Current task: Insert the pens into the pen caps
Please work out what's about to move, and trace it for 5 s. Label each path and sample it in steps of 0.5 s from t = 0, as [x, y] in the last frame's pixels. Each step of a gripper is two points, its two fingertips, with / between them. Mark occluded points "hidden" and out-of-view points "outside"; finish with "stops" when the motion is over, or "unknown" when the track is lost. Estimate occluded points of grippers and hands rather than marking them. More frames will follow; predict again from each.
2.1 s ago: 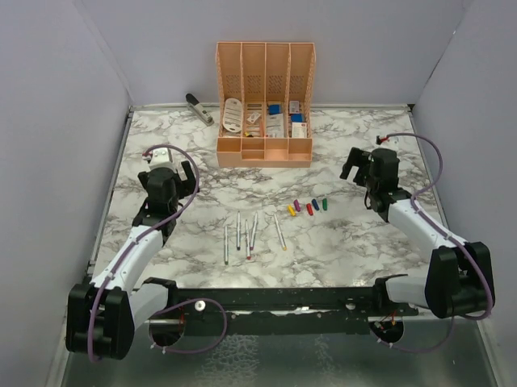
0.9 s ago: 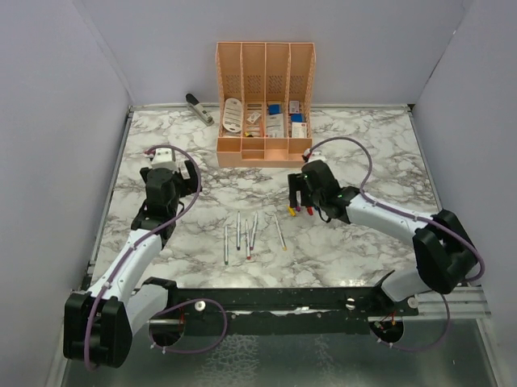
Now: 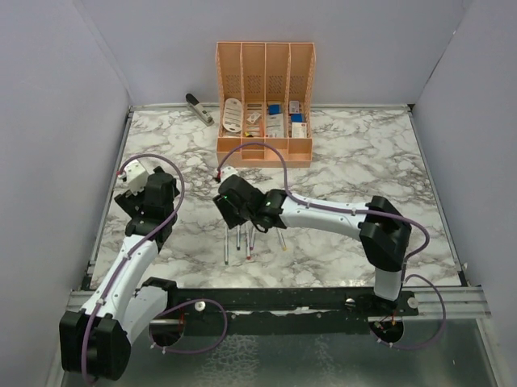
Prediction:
white pen with green tip: [226, 244] [226, 244] [226, 244] [226, 244] [224, 245] [228, 236] [248, 175] [279, 152] [268, 154] [259, 163] [259, 161]
robot's left gripper: [135, 203]/[160, 185] [133, 209]/[157, 190] [133, 210]/[157, 190] [134, 210]/[157, 190] [134, 210]/[158, 191] [135, 210]/[159, 191] [154, 188]/[180, 176] [223, 160]/[240, 168] [247, 167]/[255, 185] [259, 165]/[264, 178] [264, 167]/[268, 177]
robot's right gripper: [226, 218]/[237, 210] [224, 238]/[234, 230] [224, 246]/[232, 238] [220, 247]/[228, 239] [222, 243]/[223, 242] [224, 240]/[225, 238] [249, 168]/[250, 167] [279, 146]/[280, 145] [268, 151]/[269, 150] [258, 161]/[259, 160] [257, 159]/[258, 158]

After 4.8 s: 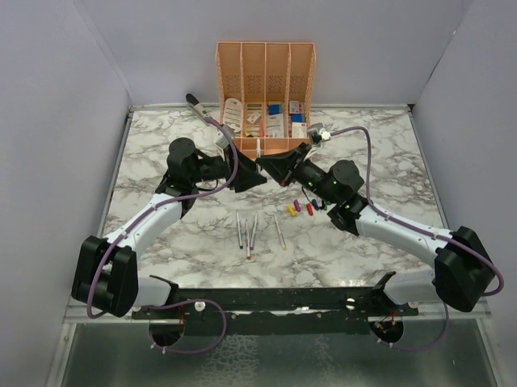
white pen with green tip: [258, 161] [260, 161] [257, 162] [255, 163] [253, 165] [252, 167] [253, 168] [255, 170] [257, 172] [260, 173] [272, 183]
green pen cap: [325, 204] [325, 204] [325, 204] [325, 204] [325, 204] [325, 204] hidden hidden hidden hidden [303, 148]
robot's left gripper: [263, 168]/[267, 178] [266, 170]/[268, 172] [267, 170]/[268, 171] [261, 172]/[262, 173] [258, 176]/[259, 177] [258, 179]/[259, 180] [260, 181]/[262, 182] [261, 182]/[262, 183] [261, 183]/[263, 183] [262, 183]/[263, 184] [279, 192]/[280, 193]
robot's right gripper: [257, 159]/[258, 158] [258, 159]/[259, 158] [259, 162]/[264, 157] [296, 133]/[310, 134] [317, 176]/[326, 177] [322, 201]/[332, 202] [320, 201]/[331, 203] [320, 202]/[329, 203] [322, 202]/[325, 203] [318, 186]/[320, 187] [306, 145]/[308, 145]

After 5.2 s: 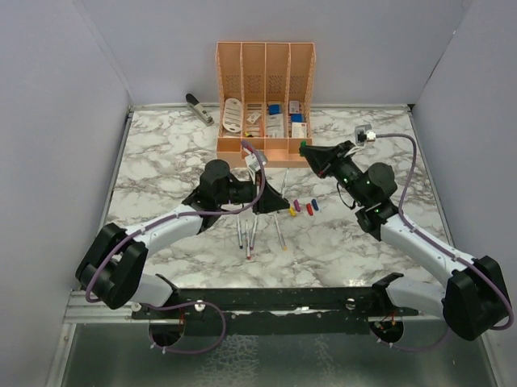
white pen with green tip: [282, 191] [287, 189] [289, 185] [290, 184] [289, 183] [288, 181] [287, 177] [281, 171] [273, 172] [258, 177] hidden
green pen cap: [303, 148] [303, 144] [296, 150] [293, 152] [292, 153] [290, 155] [287, 156] [283, 150] [276, 152] [262, 158] hidden
robot's left gripper: [289, 203]/[290, 204] [295, 200]/[295, 202] [298, 197]/[298, 198] [298, 196]/[298, 198] [297, 196]/[298, 197] [297, 194]/[297, 196] [294, 188]/[295, 189] [288, 179]/[289, 180] [281, 178]/[283, 180] [260, 188]/[262, 188] [220, 191]/[222, 191]
robot's right gripper: [303, 147]/[304, 146] [303, 144]/[304, 142] [296, 149]/[297, 148] [293, 151]/[294, 150] [293, 152]/[294, 151] [290, 157]/[291, 155] [286, 158]/[288, 157] [280, 152]/[282, 151] [273, 154]/[277, 152] [280, 140]/[287, 136] [288, 144]/[297, 142]

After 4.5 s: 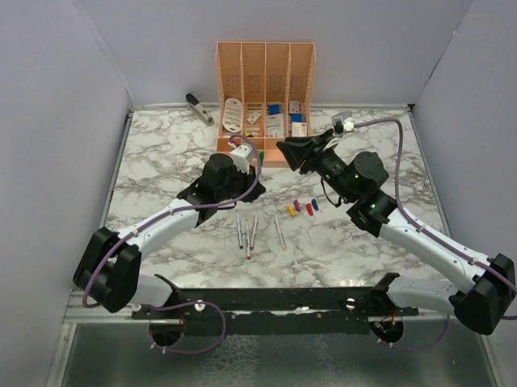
white pen with green tip: [258, 177] hidden hidden [225, 186] stops
white pen with red tip: [247, 239] [247, 239] [247, 239] [247, 239] [247, 239] [247, 239] [247, 239] [247, 239] [250, 238] [264, 232] [268, 224]
white pen with purple tip: [254, 231] [254, 231] [254, 231] [254, 231] [254, 231] [254, 231] [254, 231] [254, 231] [255, 230] [261, 227] [265, 217]
white pen with yellow tip: [279, 232] [279, 232] [279, 232] [279, 232] [279, 232] [279, 232] [279, 232] [279, 232] [280, 232] [284, 230] [297, 226]
green pen cap: [262, 158] hidden hidden hidden hidden [225, 173] [225, 173] [225, 173] [225, 173] [225, 173] hidden
robot's left gripper: [262, 187]/[264, 188] [220, 191]/[222, 191] [219, 195]/[221, 195] [219, 191]/[228, 190] [217, 195]/[226, 194] [210, 191]/[220, 190] [190, 207]/[201, 205] [190, 206]/[201, 204] [190, 206]/[201, 204] [191, 207]/[201, 205] [195, 204]/[205, 202]
robot's right gripper: [278, 142]/[286, 138] [289, 143]/[297, 141] [286, 150]/[294, 148] [285, 151]/[293, 149] [281, 162]/[289, 161] [258, 203]/[266, 199] [241, 220]/[250, 214] [237, 222]/[244, 217] [235, 222]/[241, 218] [236, 222]/[237, 221] [230, 212]/[231, 211]

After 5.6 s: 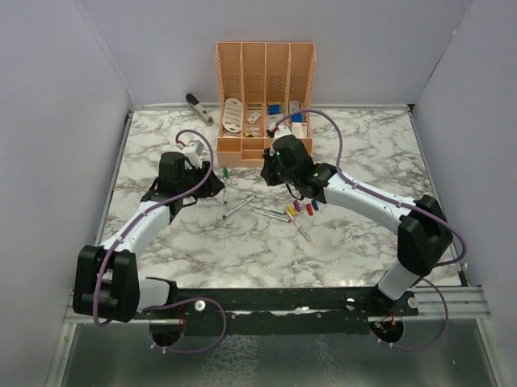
white pen with blue tip: [239, 206] [239, 206] [239, 206] [239, 206] [239, 206] [239, 206] [239, 206] [239, 206] [240, 204] [242, 196] [248, 177]
robot's left gripper: [215, 185]/[223, 184] [213, 192]/[221, 192] [240, 192]/[247, 195] [232, 196]/[239, 200] [233, 206]/[239, 211] [233, 207]/[239, 211] [237, 207]/[241, 210] [238, 211]/[240, 213] [239, 210]/[240, 210] [243, 195]/[243, 195] [248, 178]/[249, 179]
robot's right gripper: [262, 173]/[263, 173] [253, 184]/[256, 183] [267, 177]/[271, 176] [284, 164]/[288, 164] [296, 157]/[300, 158] [299, 165]/[303, 165] [300, 166]/[304, 166] [307, 159]/[311, 160] [316, 170]/[323, 171] [317, 192]/[322, 192] [313, 201]/[319, 201]

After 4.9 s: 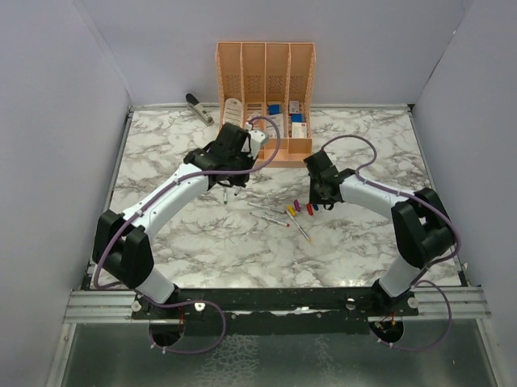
white pen with blue tip: [246, 178] [257, 173] [263, 173] [269, 178] [280, 178] [283, 176] [286, 174] stops
blue pen cap: [315, 205] [315, 205] hidden hidden [309, 138] [303, 137] [297, 136] [295, 138] [294, 139] [292, 140] [294, 136]
robot's left gripper: [247, 179]/[248, 179] [260, 173]/[260, 173] [264, 174]/[265, 174] [270, 182]/[271, 182] [283, 181]/[284, 181] [288, 178]/[288, 179] stops
robot's right gripper: [314, 200]/[320, 201] [313, 204]/[319, 205] [313, 202]/[315, 202] [314, 174]/[316, 175] [304, 135]/[305, 135] [296, 132]/[297, 131] [297, 135]/[298, 134] [296, 137]/[297, 136] [293, 139]/[294, 138] [293, 139]/[294, 139] [295, 135]/[297, 134]

